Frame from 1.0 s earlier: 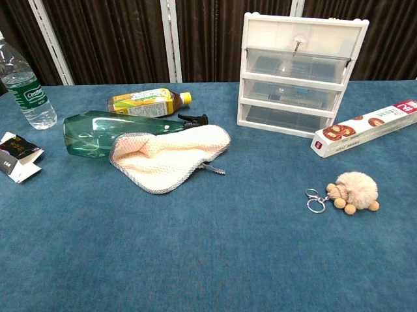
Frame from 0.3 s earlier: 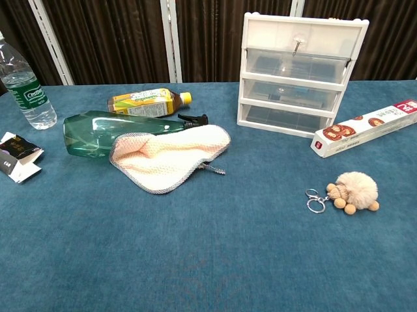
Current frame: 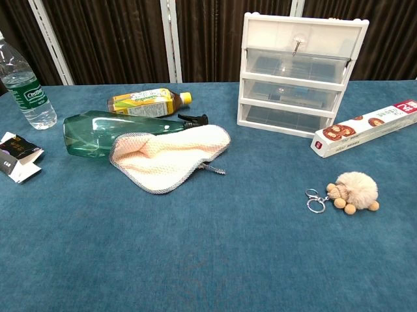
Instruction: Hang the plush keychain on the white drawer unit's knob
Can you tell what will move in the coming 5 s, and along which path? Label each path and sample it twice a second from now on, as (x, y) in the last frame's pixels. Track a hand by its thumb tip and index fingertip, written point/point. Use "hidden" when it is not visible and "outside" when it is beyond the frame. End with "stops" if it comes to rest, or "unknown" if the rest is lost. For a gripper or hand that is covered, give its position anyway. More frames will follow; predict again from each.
beige plush keychain: (351, 193) (351, 193) (351, 193) (351, 193) (351, 193) (351, 193) (352, 194) (352, 194) (345, 192) (324, 168) (320, 108)
white and black robot hand: outside (394, 85)/(414, 42) (304, 188)/(293, 155) (297, 193)/(295, 177) (304, 199)/(302, 189) (309, 201)/(308, 192) (311, 203)/(311, 195) (312, 201)/(312, 195) (308, 191)/(309, 184) (307, 141)/(308, 137) (312, 79)/(314, 73)

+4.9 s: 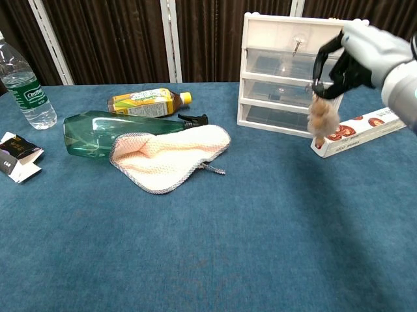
beige plush keychain: (323, 116) (310, 78) (284, 80) (281, 82) (282, 75) (289, 72) (292, 73) (289, 81) stops
white and black robot hand: (313, 88)/(315, 82) (306, 45)/(308, 40) (285, 51)/(286, 45) (277, 51)/(279, 44) (280, 44)/(282, 38) (289, 40)/(290, 34) (296, 52)/(298, 45) (293, 70)/(295, 51) (302, 70)/(315, 31) (330, 75)/(352, 19) (401, 96)/(416, 42)

